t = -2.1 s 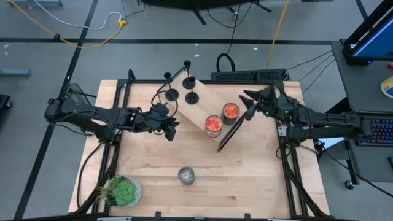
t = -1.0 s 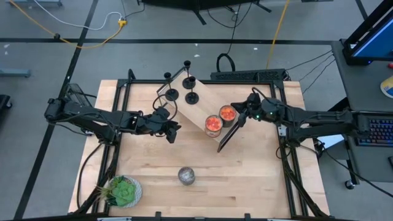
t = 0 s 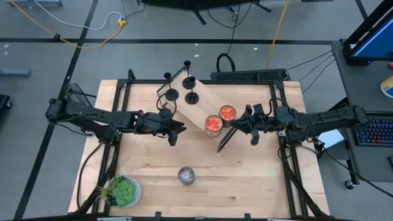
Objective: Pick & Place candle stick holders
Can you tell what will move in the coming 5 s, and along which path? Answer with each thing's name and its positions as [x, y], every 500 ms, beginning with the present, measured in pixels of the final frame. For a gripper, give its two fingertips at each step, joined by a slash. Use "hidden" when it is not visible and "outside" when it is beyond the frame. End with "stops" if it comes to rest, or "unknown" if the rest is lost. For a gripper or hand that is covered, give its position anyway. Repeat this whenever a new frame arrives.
robot's left gripper: [184, 124]/[186, 127] [195, 128]/[196, 132] [197, 130]/[198, 135] [198, 130]/[199, 135] [200, 132]/[201, 137] [200, 132]/[201, 137] [205, 131]/[206, 134] [206, 131]/[206, 131] stops
robot's right gripper: [229, 122]/[229, 122] [232, 141]/[232, 141] [243, 146]/[243, 146] [253, 138]/[253, 138] stops

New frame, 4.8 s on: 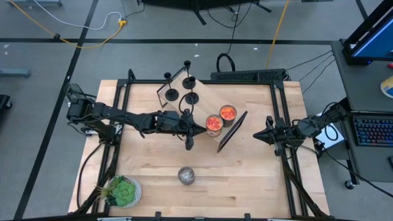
robot's left gripper: [206, 129]/[206, 129] [207, 128]/[207, 129] [207, 128]/[207, 128] [192, 131]/[193, 131] [174, 158]/[174, 158] [174, 162]/[177, 166] [177, 165]/[181, 168] [179, 167]/[182, 170] [180, 165]/[183, 167] [176, 166]/[181, 170] [177, 166]/[182, 170]

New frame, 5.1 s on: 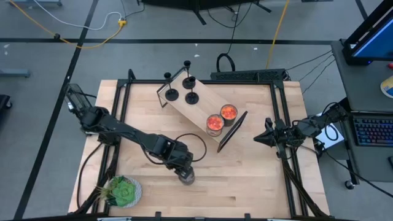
silver glass candle holder: [187, 176] [186, 176] [186, 175] [186, 174] [187, 174] [187, 176] [188, 164] [188, 147] [192, 122] [198, 106] [203, 103]
robot's left gripper: [177, 166]/[182, 170] [178, 165]/[183, 168] [178, 164]/[183, 168] [179, 166]/[181, 168] [181, 165]/[181, 165] [182, 167]/[182, 167] [175, 155]/[175, 155] [178, 137]/[178, 137] [183, 113]/[183, 113] [187, 96]/[187, 96] [195, 93]/[195, 93]

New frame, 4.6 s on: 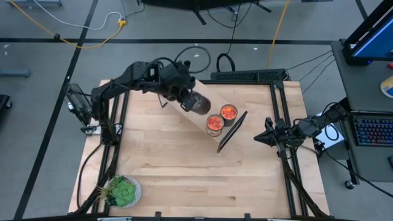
silver glass candle holder: [200, 104] [204, 103] [208, 102] [211, 102] [211, 103] [211, 105] [211, 105] [211, 106] [209, 109] stops
robot's left gripper: [188, 95]/[188, 95] [196, 93]/[196, 93] [201, 90]/[201, 90] [201, 93]/[201, 93] [203, 96]/[203, 96] [204, 99]/[204, 99] [204, 100]/[204, 100] [204, 100]/[204, 101] [203, 101]/[204, 102] [204, 99]/[206, 101] [192, 108]/[192, 108]

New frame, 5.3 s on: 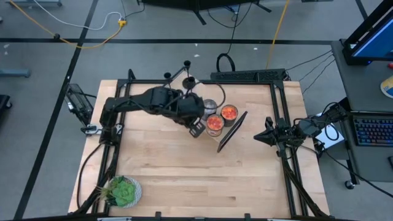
robot's left gripper: [194, 119]/[194, 119] [183, 132]/[183, 132] [171, 130]/[171, 130] [157, 122]/[157, 122] [151, 122]/[151, 122] [158, 127]/[158, 127] [158, 129]/[158, 129] [158, 127]/[158, 127] [158, 128]/[158, 129] [158, 128]/[158, 129] [158, 134]/[158, 135]
robot's right gripper: [254, 138]/[254, 138] [254, 138]/[254, 138] [254, 138]/[254, 138] [254, 138]/[254, 138] [254, 137]/[254, 137] [256, 138]/[256, 138] [259, 139]/[259, 139] [252, 143]/[252, 143] [253, 146]/[253, 146] [247, 139]/[247, 139] [245, 137]/[245, 137]

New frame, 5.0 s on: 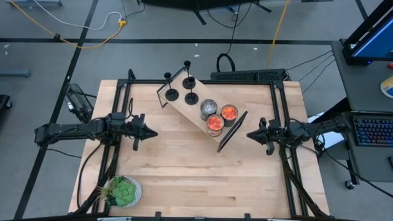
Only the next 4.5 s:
robot's left gripper: [158, 134]/[158, 135] [158, 135]/[158, 135] [157, 127]/[157, 128] [154, 126]/[153, 127] stops

